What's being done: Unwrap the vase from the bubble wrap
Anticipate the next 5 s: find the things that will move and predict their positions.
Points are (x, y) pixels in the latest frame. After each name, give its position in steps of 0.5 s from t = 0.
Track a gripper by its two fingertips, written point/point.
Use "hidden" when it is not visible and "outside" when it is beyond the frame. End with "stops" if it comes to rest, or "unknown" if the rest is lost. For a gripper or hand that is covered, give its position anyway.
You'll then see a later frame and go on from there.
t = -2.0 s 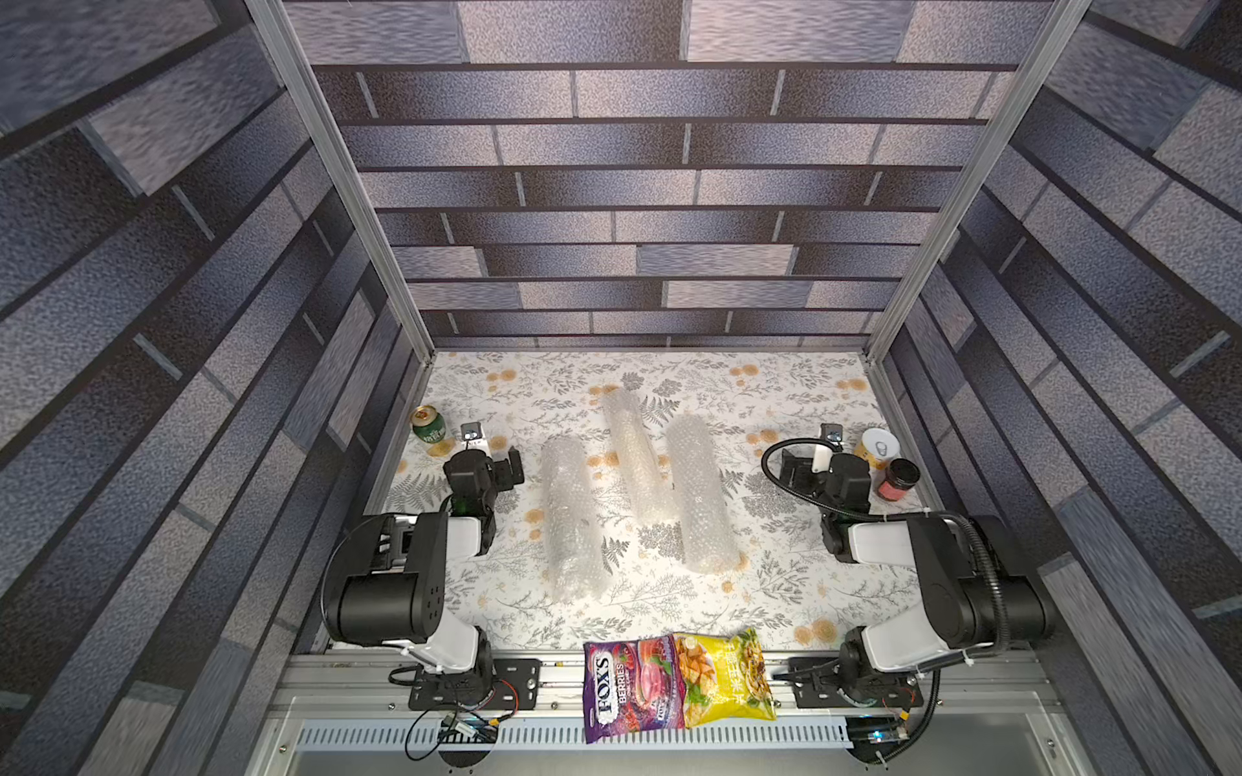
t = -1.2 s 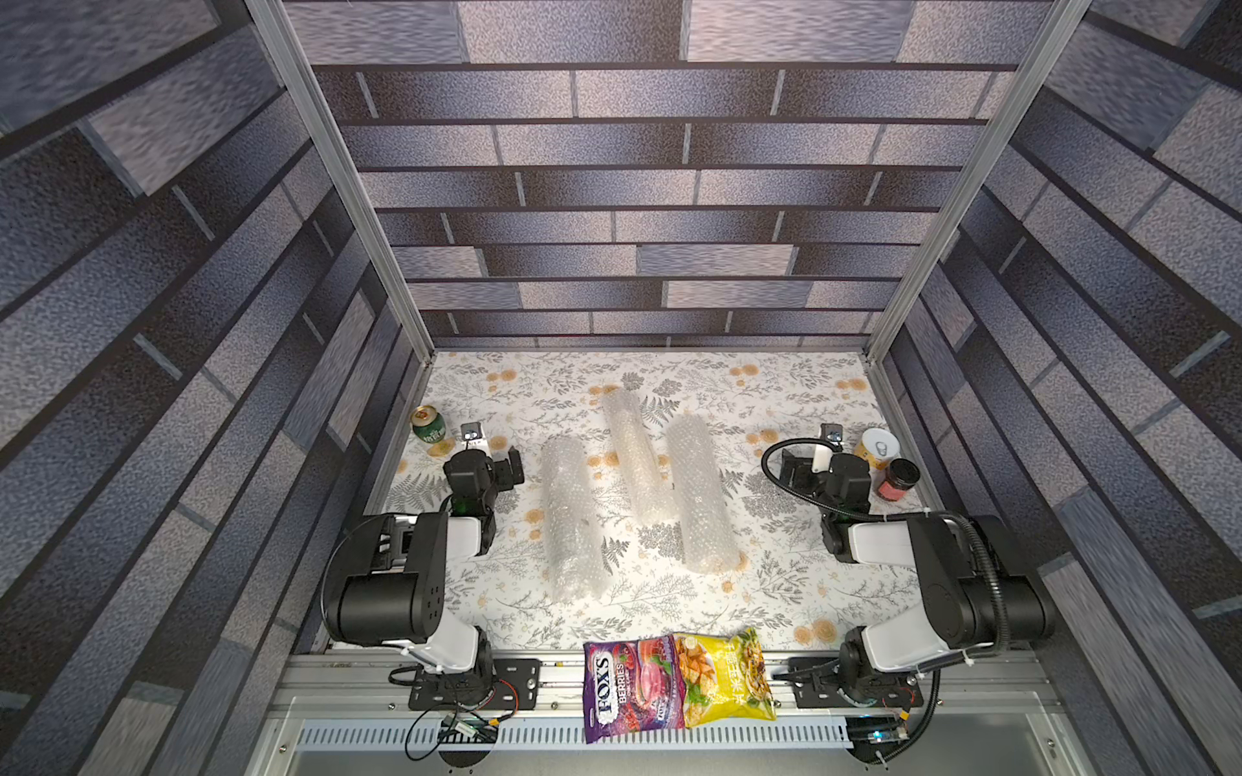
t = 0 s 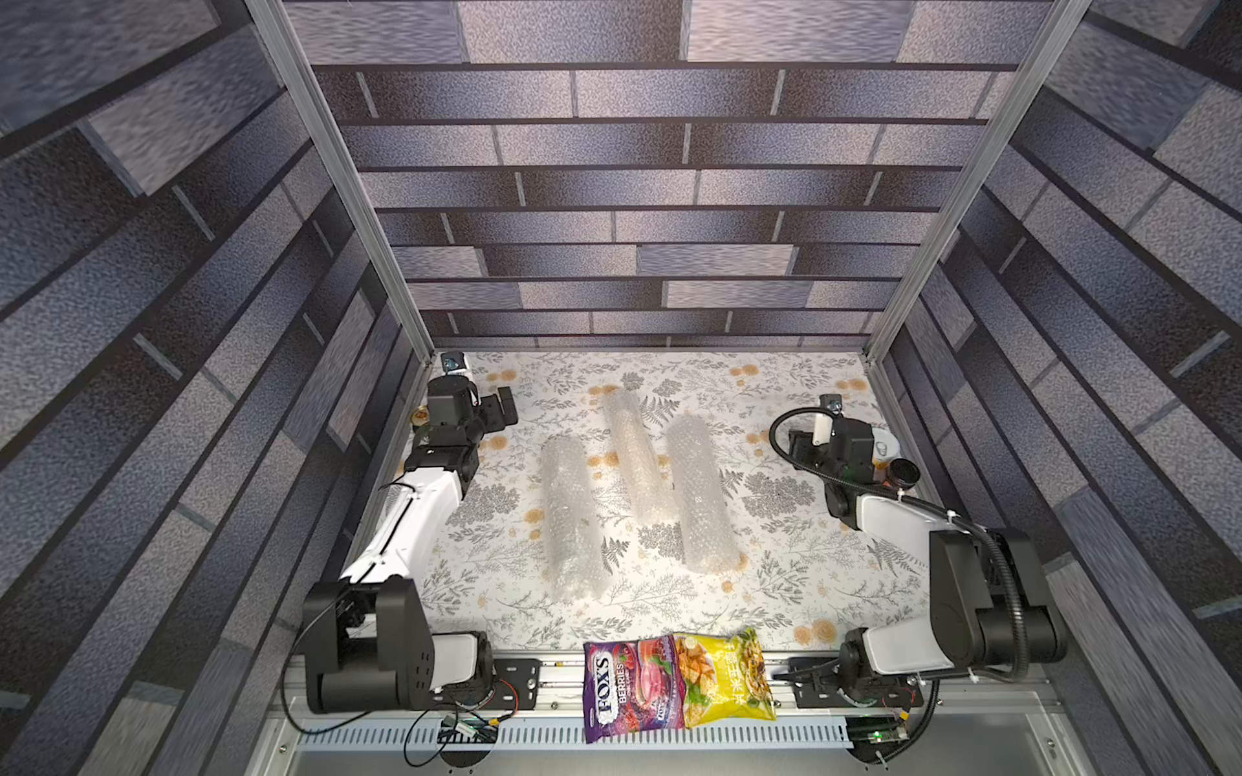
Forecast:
robot's left gripper: (458, 401)/(507, 392) (495, 418)/(545, 404) (604, 442)/(642, 440) (649, 463)/(675, 461) (643, 479)/(670, 476) (652, 480)/(679, 477) (670, 479)/(697, 478) (681, 478)/(707, 475) stops
robot's right gripper: (791, 432)/(820, 433) (775, 418)/(804, 419) (738, 447)/(756, 447) (707, 459)/(717, 458) (696, 471)/(708, 468) (705, 472)/(715, 470) (714, 475)/(722, 473) (719, 471)/(728, 470) (719, 468)/(727, 468) (716, 463)/(723, 462) (718, 456)/(721, 456)

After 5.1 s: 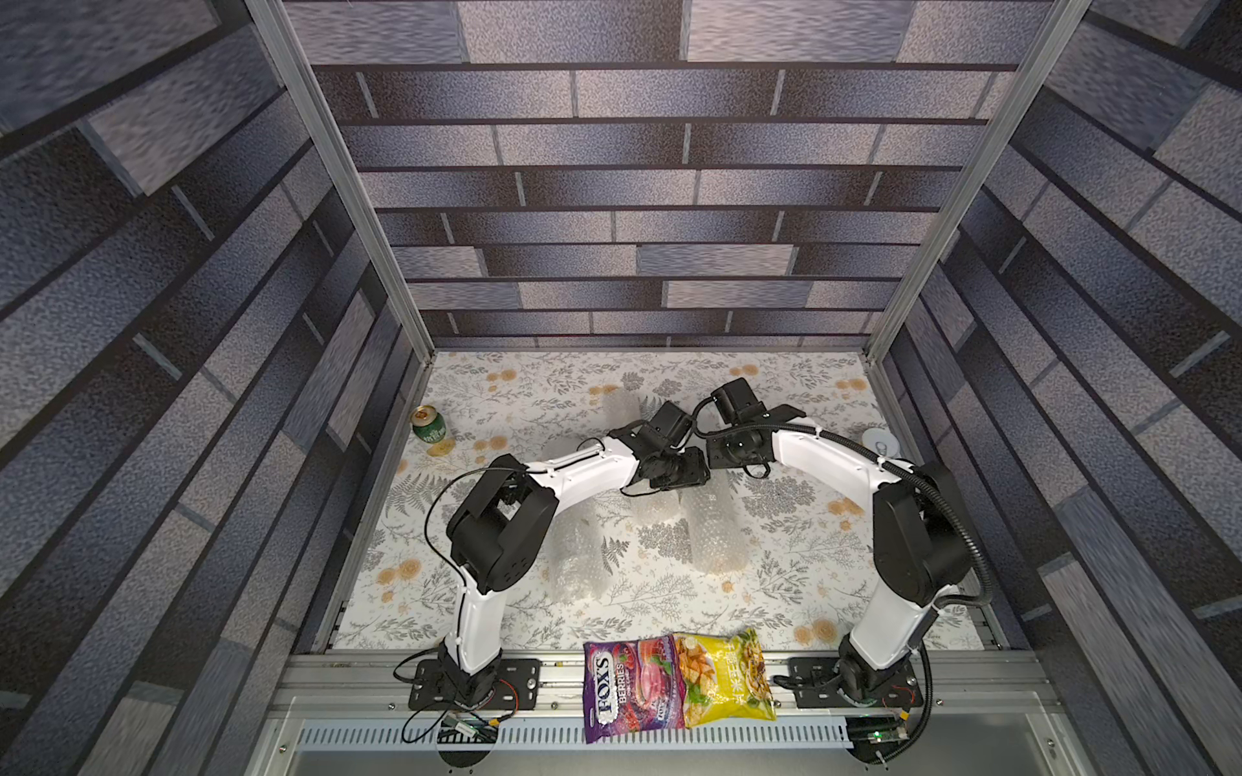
robot's right gripper: (720, 456)/(722, 455) (730, 453)/(731, 453) (736, 455)/(737, 455) (726, 452)/(738, 452) (730, 473)/(742, 474) (722, 490)/(732, 490) (731, 501)/(737, 502) (737, 506)/(738, 506) (743, 507)/(744, 507) stops

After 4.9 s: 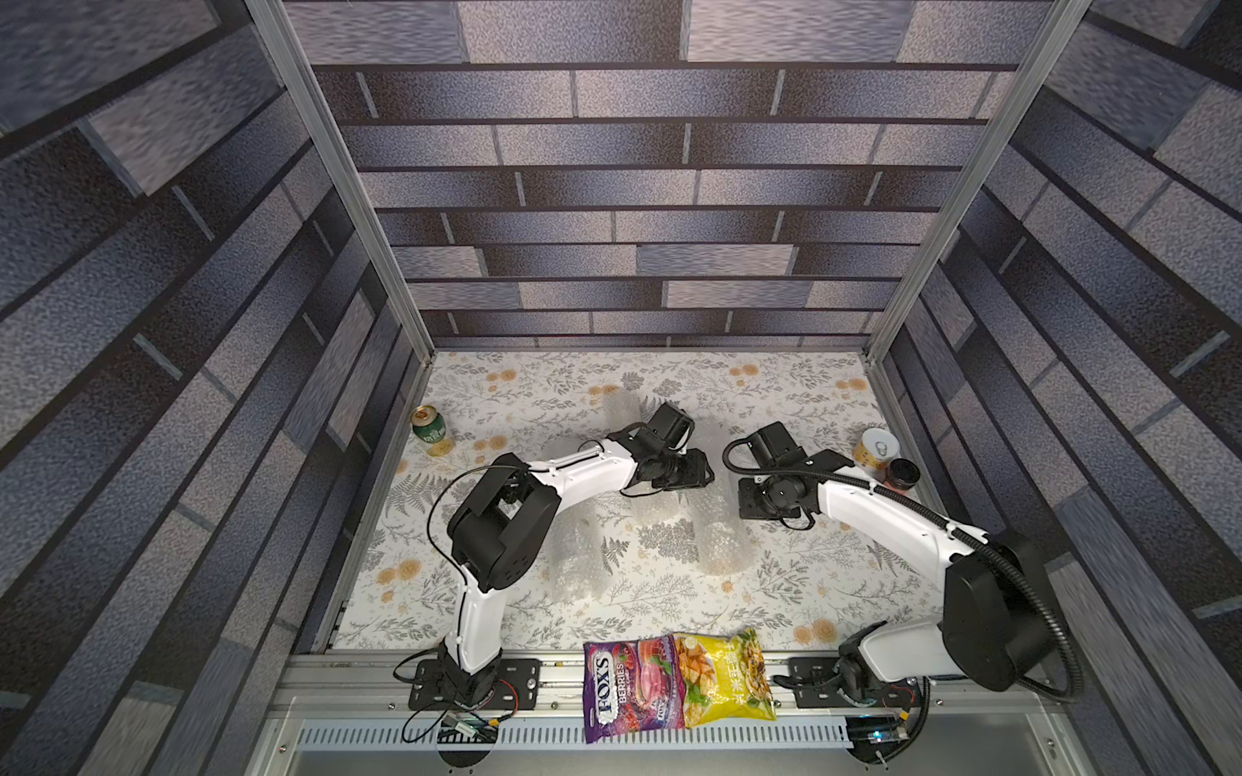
clear bubble wrap sheet: (720, 495) (724, 495) (724, 495) (728, 493) (746, 493) (759, 494) (760, 493) (763, 495) (772, 498) (790, 500) (808, 499)
clear glass vase: (716, 491) (718, 491) (718, 491) (723, 491) (738, 491) (744, 491) (728, 489) (717, 491) (719, 493) (732, 491) (751, 490)
robot's left gripper: (691, 480)/(711, 478) (692, 481)/(712, 478) (694, 481)/(713, 479) (694, 482)/(715, 481) (710, 481)/(731, 480) (709, 478)/(730, 478) (692, 472)/(713, 472) (697, 472)/(717, 472) (697, 478)/(718, 477) (705, 478)/(725, 477) (716, 472)/(736, 472)
robot's right gripper: (750, 508)/(751, 508) (757, 509)/(758, 509) (755, 507)/(756, 507) (755, 499)/(756, 499) (773, 494)/(774, 495) (797, 490)/(798, 490) (813, 487)/(814, 488) (822, 487)/(823, 487) (838, 483)/(839, 483) (862, 478)/(863, 478) (884, 456)/(885, 456)

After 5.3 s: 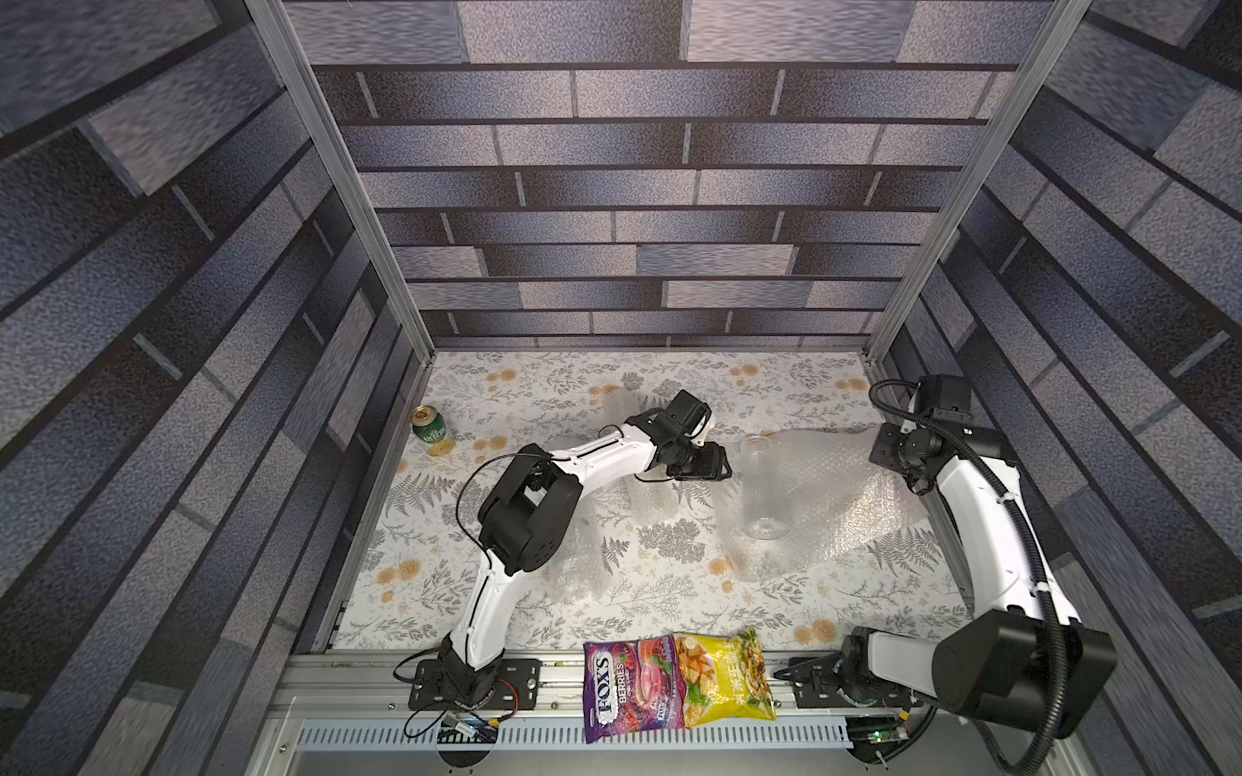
clear glass vase: (763, 489) (751, 487) (749, 487) (749, 487) (751, 487) (751, 487) (751, 487) (755, 482) (761, 485) (766, 486) (749, 440)
robot's left gripper: (707, 474)/(731, 474) (647, 432)/(678, 433) (603, 442)/(643, 442) (597, 453)/(638, 452) (589, 450)/(633, 448) (586, 449)/(629, 445) (588, 448)/(629, 445) (588, 450)/(630, 447) (597, 452)/(639, 451) stops
robot's right gripper: (892, 456)/(894, 456) (885, 452)/(908, 461) (825, 432)/(856, 441) (756, 442)/(788, 450) (738, 435)/(773, 442) (730, 443)/(766, 448) (730, 451)/(763, 455) (732, 449)/(762, 453) (749, 438)/(780, 442) (753, 432)/(785, 436) (744, 382)/(777, 384)

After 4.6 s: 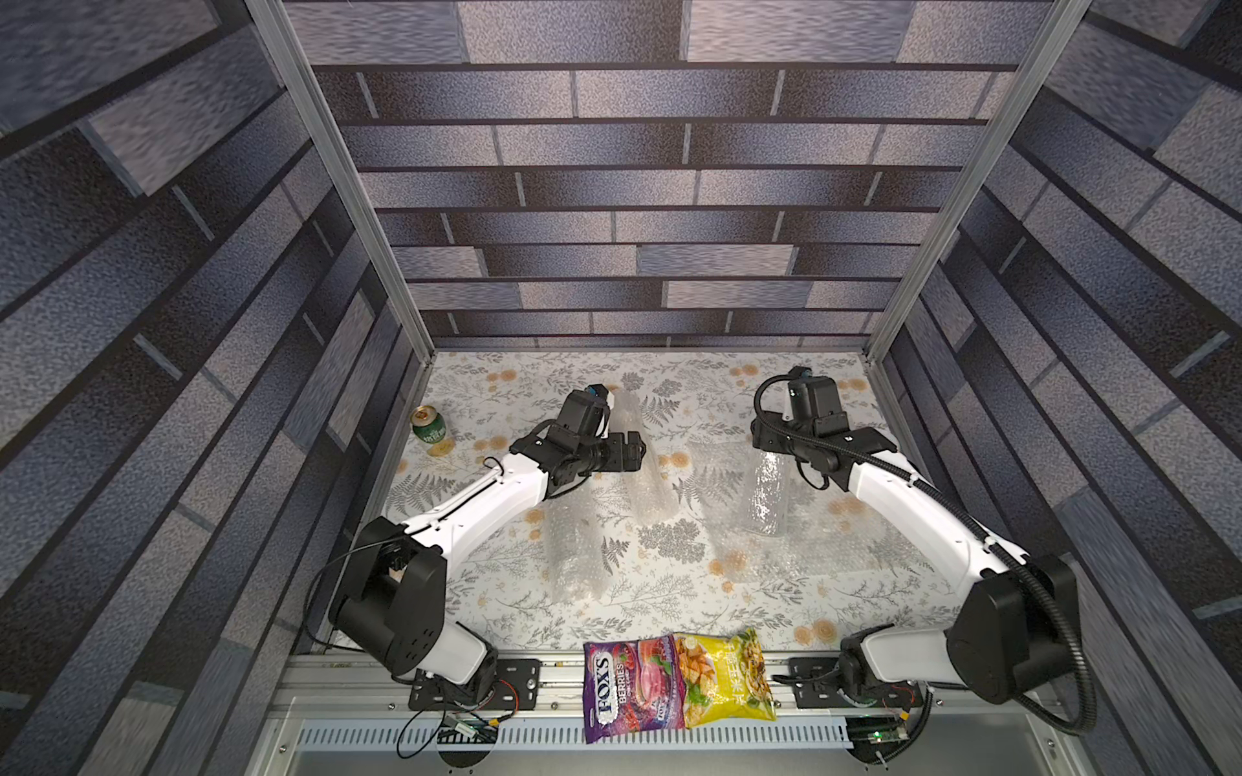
clear glass vase: (767, 485) (745, 429) (714, 401) (688, 381) (680, 380) (678, 382) (681, 383) stops
robot's left gripper: (603, 450)/(644, 449) (603, 442)/(644, 440) (597, 434)/(637, 429) (592, 422)/(632, 417) (590, 423)/(629, 418) (589, 426)/(628, 420) (589, 426)/(629, 421) (593, 426)/(633, 422) (592, 426)/(633, 421) (585, 428)/(627, 424) (569, 435)/(611, 428)
robot's right gripper: (752, 425)/(784, 429) (739, 375)/(772, 377) (700, 350)/(732, 349) (677, 327)/(708, 324) (667, 336)/(696, 332) (669, 334)/(699, 330) (673, 339)/(702, 337) (677, 345)/(708, 343) (676, 358)/(710, 354) (681, 354)/(720, 350) (692, 348)/(735, 342)

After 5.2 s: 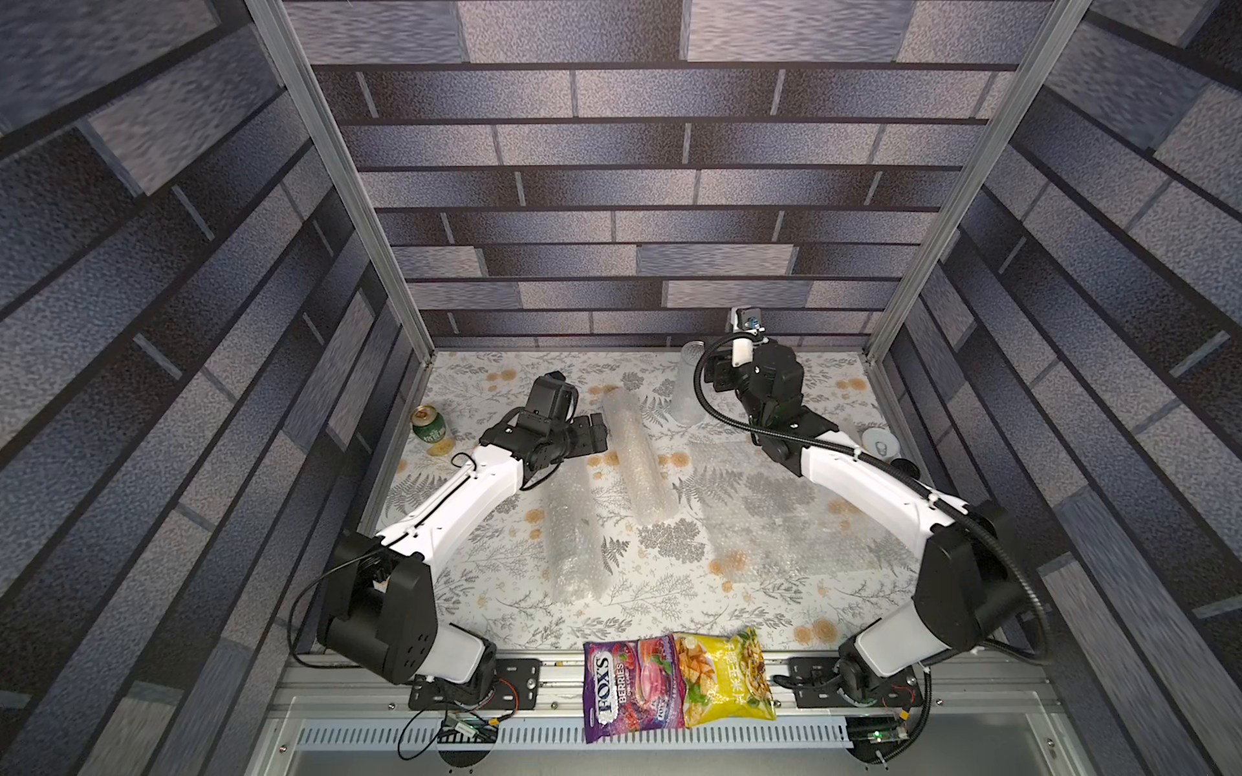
cream bubble-wrapped bundle: (639, 458) (639, 458) (639, 458) (639, 458) (639, 458) (644, 463) (659, 477) (674, 493) (683, 506) stops
robot's left gripper: (564, 440)/(606, 432) (559, 448)/(600, 438) (558, 457)/(601, 446) (559, 457)/(601, 447) (559, 457)/(601, 447) (559, 457)/(601, 447) (564, 461)/(606, 452) (601, 465)/(640, 465) (622, 475)/(660, 478) (642, 490)/(674, 494) (654, 487)/(686, 491)
robot's right gripper: (706, 342)/(746, 335) (713, 403)/(732, 398) (673, 455)/(687, 453) (658, 458)/(671, 456) (653, 458)/(664, 456) (653, 461)/(659, 460) (666, 466)/(667, 466) (692, 498)/(693, 498) (700, 515)/(701, 515) stops

